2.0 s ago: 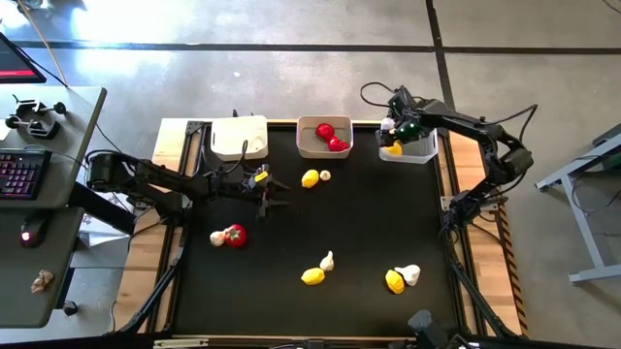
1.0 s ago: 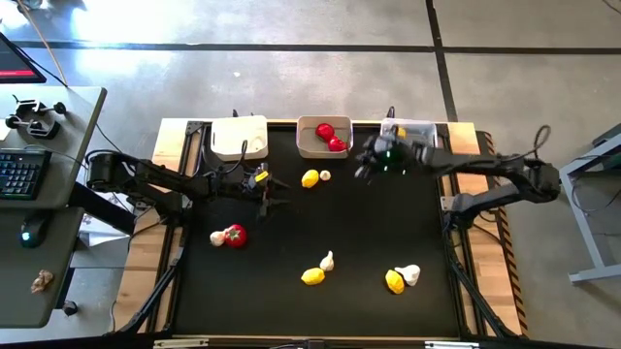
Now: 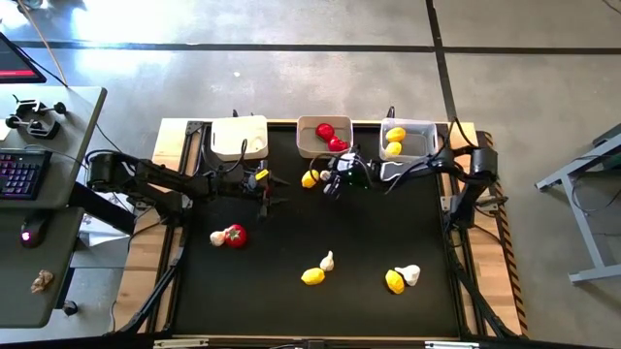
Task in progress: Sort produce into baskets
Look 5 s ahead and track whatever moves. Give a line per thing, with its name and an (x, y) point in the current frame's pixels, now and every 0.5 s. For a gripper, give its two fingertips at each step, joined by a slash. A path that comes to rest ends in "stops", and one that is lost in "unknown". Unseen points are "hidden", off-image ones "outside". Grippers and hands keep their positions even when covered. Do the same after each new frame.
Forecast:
small garlic bulb: (325, 175) (324, 175) (324, 173) (314, 178) (304, 186) (300, 191) (298, 193) (297, 187) (284, 167) hidden hidden
left gripper: (290, 184)/(290, 201) (290, 180)/(290, 197) (290, 178)/(291, 194) (289, 174)/(290, 192) (291, 175)/(291, 194) (295, 180)/(295, 198) (299, 185)/(297, 198) (297, 182)/(295, 191) (282, 165)/(283, 172) (257, 145)/(261, 151) (248, 139)/(257, 151)
right gripper: (325, 169)/(323, 182) (324, 170)/(323, 181) (324, 168)/(323, 177) (315, 174)/(315, 181) (308, 182)/(308, 187) (305, 186)/(305, 191) (303, 188)/(304, 193) (307, 183)/(306, 190) (313, 176)/(312, 184) (317, 176)/(317, 181) (317, 178)/(317, 183)

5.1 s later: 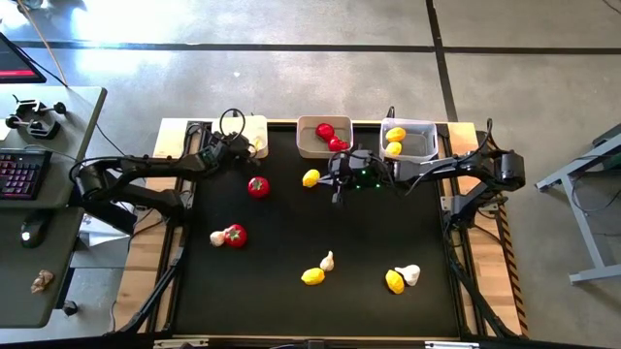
left gripper: (248, 139)/(258, 151) (257, 144)/(264, 157) (274, 160)/(276, 175) (282, 172)/(281, 186) stops
right gripper: (317, 178)/(317, 183) (317, 180)/(318, 185) (316, 202)/(317, 206) (321, 226)/(319, 241) (315, 253)/(316, 272) (311, 265)/(314, 284) (312, 267)/(314, 284) (313, 259)/(316, 275) (326, 209)/(329, 224) (379, 147)/(382, 159) (403, 136)/(406, 150)

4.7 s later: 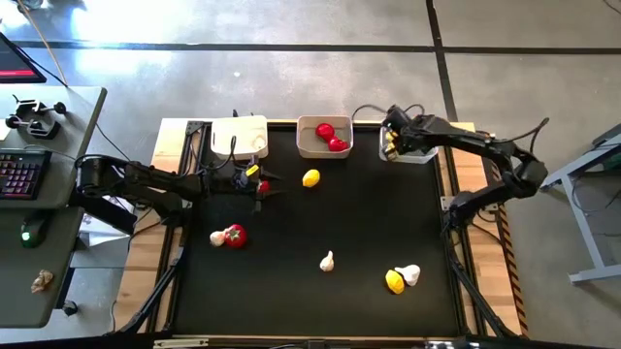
large garlic bulb: (409, 274) (409, 274) (409, 274) (409, 274) (409, 274) (409, 274) (409, 274) hidden (421, 276) (422, 273) (422, 271)
right gripper: (400, 137)/(402, 150) (406, 136)/(409, 150) (402, 133)/(405, 148) (387, 134)/(390, 149) (370, 177)/(375, 193) (370, 227)/(379, 242) (383, 263)/(398, 276) (388, 274)/(406, 285) (387, 275)/(408, 285) (386, 273)/(409, 284) (389, 270)/(410, 281)

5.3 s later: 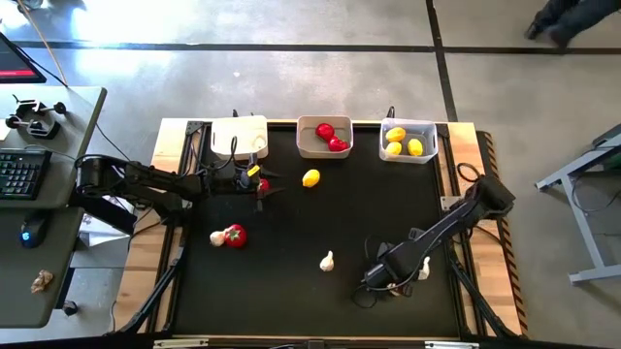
large garlic bulb: (422, 270) hidden hidden hidden hidden hidden hidden (335, 179) (318, 177) (315, 186) (314, 194)
left gripper: (283, 175)/(284, 189) (283, 176)/(284, 189) (283, 176)/(284, 189) (283, 176)/(284, 189) (283, 176)/(284, 189) (283, 176)/(284, 189) (283, 176)/(284, 189) (281, 174)/(282, 185) (292, 169)/(292, 180) (305, 172)/(303, 186) (310, 181)/(308, 194)
right gripper: (390, 269)/(410, 279) (401, 265)/(420, 276) (406, 264)/(423, 274) (410, 265)/(424, 274) (410, 263)/(422, 272) (400, 252)/(410, 262) (377, 232)/(384, 243) (337, 178)/(337, 189) (320, 170)/(320, 181) (318, 179)/(319, 189) (320, 188)/(320, 198)

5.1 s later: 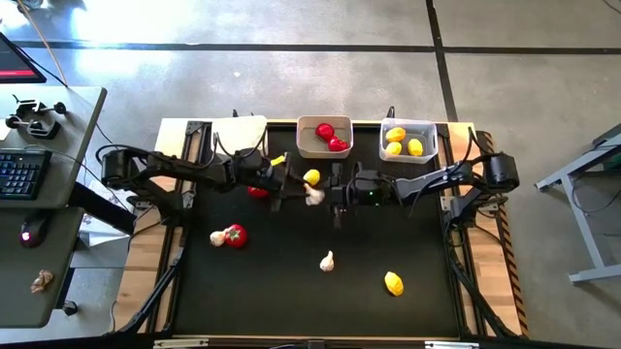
large garlic bulb: (314, 196) (315, 191) (314, 180) (310, 171) (308, 166) hidden hidden hidden hidden (247, 142) (247, 142)
left gripper: (310, 183)/(310, 196) (312, 183)/(310, 190) (311, 175)/(310, 181) (306, 166)/(306, 172) (294, 157)/(294, 163) (268, 146)/(271, 153) (243, 136)/(247, 142) (242, 135)/(251, 146) (250, 150)/(255, 163) (259, 185)/(254, 200) (246, 226)/(230, 234)
right gripper: (320, 190)/(320, 201) (320, 183)/(319, 199) (318, 172)/(316, 191) (320, 172)/(315, 192) (320, 172)/(314, 191) (320, 170)/(314, 189) (319, 169)/(313, 187) (319, 171)/(314, 189) (319, 174)/(315, 193) (319, 179)/(315, 200) (319, 179)/(315, 200)

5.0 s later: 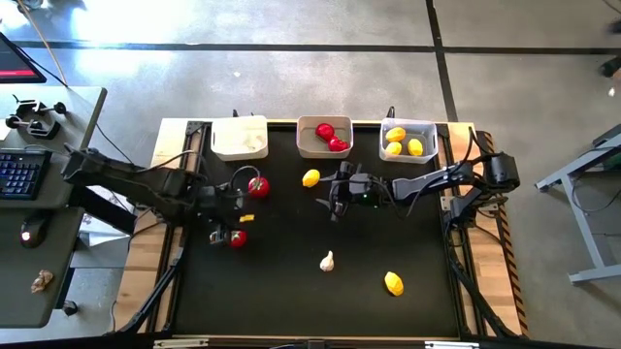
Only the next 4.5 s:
red tomato: (235, 236) (235, 236) (236, 236) (237, 236) (240, 236) (240, 232) (256, 218) (281, 193) (299, 146) (308, 132)
left gripper: (246, 226)/(230, 234) (246, 232)/(227, 239) (246, 232)/(227, 240) (247, 231)/(229, 241) (248, 229)/(231, 242) (247, 224)/(233, 239) (262, 210)/(251, 226) (286, 184)/(277, 202) (297, 137)/(298, 156) (306, 123)/(308, 142)

